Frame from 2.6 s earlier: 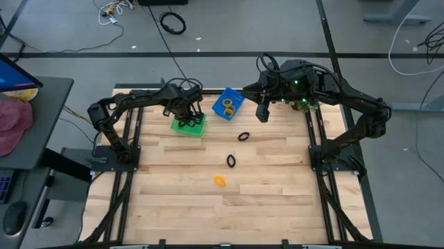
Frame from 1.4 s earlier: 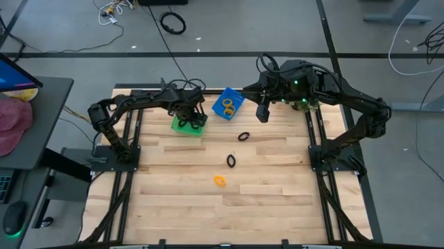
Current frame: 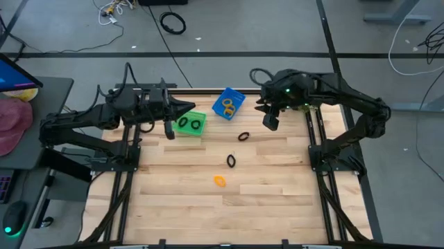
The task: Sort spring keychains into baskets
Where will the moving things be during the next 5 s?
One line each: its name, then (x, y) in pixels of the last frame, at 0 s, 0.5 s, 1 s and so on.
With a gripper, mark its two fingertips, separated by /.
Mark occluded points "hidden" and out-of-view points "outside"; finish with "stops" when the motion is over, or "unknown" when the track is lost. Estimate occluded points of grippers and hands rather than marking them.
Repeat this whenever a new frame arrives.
black spring keychain: (243, 136) (243, 136) (243, 136) (243, 136) hidden hidden hidden hidden (238, 129) (222, 124) (209, 121)
robot's left gripper: (195, 105)/(195, 105) (196, 110)/(196, 110) (196, 114)/(196, 114) (196, 114)/(196, 114) (196, 113)/(196, 113) (196, 113)/(196, 113) (195, 111)/(195, 111) (195, 111)/(195, 111) (195, 110)/(195, 111) (195, 110)/(195, 110) (203, 111)/(203, 118)
robot's right gripper: (256, 108)/(257, 103) (250, 125)/(251, 120) (246, 134)/(246, 124) (248, 143)/(246, 134) (246, 146)/(244, 138) (244, 144)/(244, 140) (246, 140)/(246, 139) (252, 128)/(252, 128) (241, 132)/(241, 132) (219, 118)/(219, 118) (212, 123)/(212, 123)

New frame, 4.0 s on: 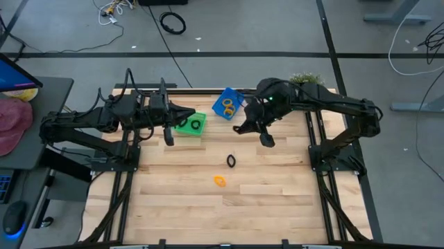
black spring keychain: (238, 129) (221, 124) (209, 121) (210, 122) (211, 122) (211, 122) (195, 120) (178, 117) (162, 82) (168, 69) (167, 63)
robot's left gripper: (195, 110)/(195, 110) (195, 110)/(195, 110) (204, 111)/(204, 119) (211, 117)/(210, 127) (210, 117)/(209, 122) (210, 118)/(210, 120) (209, 119)/(209, 121) (177, 114)/(177, 114) (161, 81)/(161, 81) (166, 69)/(166, 69) (166, 63)/(166, 63)
robot's right gripper: (240, 133)/(240, 133) (218, 118)/(218, 118) (212, 123)/(212, 123) (212, 124)/(212, 124) (212, 124)/(212, 124) (213, 125)/(211, 123) (231, 120)/(225, 113) (246, 112)/(243, 106) (242, 106)/(240, 99) stops

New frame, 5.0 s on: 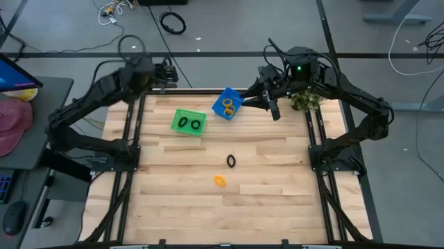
black spring keychain: (167, 63) (177, 88) (186, 113) (186, 118) (185, 124) stops
robot's left gripper: (166, 63)/(166, 63) (180, 87)/(180, 87) (186, 111)/(186, 111) (187, 121)/(187, 121) (187, 122)/(187, 122) (186, 119)/(187, 120) (186, 122)/(187, 122) (186, 122)/(188, 122) (185, 120)/(191, 122) (189, 99)/(194, 102) (186, 89)/(190, 93)

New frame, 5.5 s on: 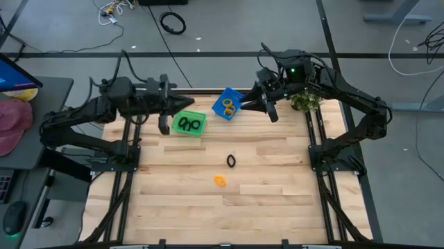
black spring keychain: (231, 161) (231, 161) (231, 161) (231, 161) (231, 161) (231, 161) (231, 161) (232, 161) (230, 151) (230, 130) (230, 115)
robot's left gripper: (194, 101)/(194, 101) (196, 101)/(196, 101) (196, 102)/(196, 102) (196, 103)/(196, 103) (196, 105)/(196, 105) (194, 107)/(194, 107) (194, 107)/(194, 107) (194, 107)/(194, 108) (195, 105)/(195, 105) (192, 94)/(193, 95) (195, 91)/(195, 92)
robot's right gripper: (240, 108)/(239, 101) (244, 115)/(243, 109) (241, 129)/(243, 124) (234, 139)/(234, 132) (231, 154)/(228, 144) (233, 156)/(228, 149) (237, 156)/(234, 151) (237, 154)/(236, 153) (239, 149)/(239, 149) (239, 131)/(239, 131) (237, 124)/(237, 124)

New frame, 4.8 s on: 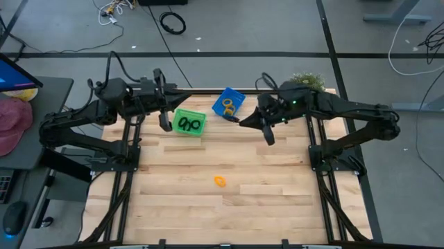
black spring keychain: (231, 118) (228, 109) (224, 108) (220, 107) (220, 107) (220, 106) (207, 99) (181, 82) (171, 63) hidden hidden
robot's left gripper: (192, 92)/(192, 92) (206, 93)/(207, 98) (217, 92)/(219, 109) (219, 94)/(220, 111) (221, 95)/(222, 107) (221, 99)/(221, 100) (210, 101)/(210, 102) (169, 79)/(169, 80) (167, 57)/(168, 57) (175, 47)/(176, 47) (177, 81)/(178, 82)
robot's right gripper: (240, 125)/(240, 125) (236, 118)/(236, 118) (234, 116)/(234, 116) (228, 118)/(228, 118) (226, 118)/(226, 118) (227, 121)/(226, 119) (243, 123)/(240, 113) (243, 116)/(241, 106) (243, 110)/(241, 101) stops

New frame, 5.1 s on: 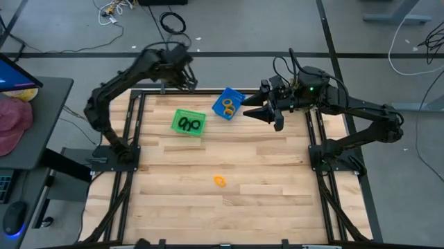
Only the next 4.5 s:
black spring keychain: hidden (195, 99) (194, 114) (192, 124) (193, 126) (193, 127) (194, 127) (194, 127) (194, 127) hidden
robot's left gripper: (181, 84)/(182, 84) (192, 98)/(193, 99) (192, 115)/(192, 115) (192, 120)/(192, 121) (190, 122)/(192, 123) (187, 117)/(194, 121) (190, 89)/(196, 94) (189, 92)/(191, 100) (190, 111)/(190, 112) (201, 130)/(201, 130)

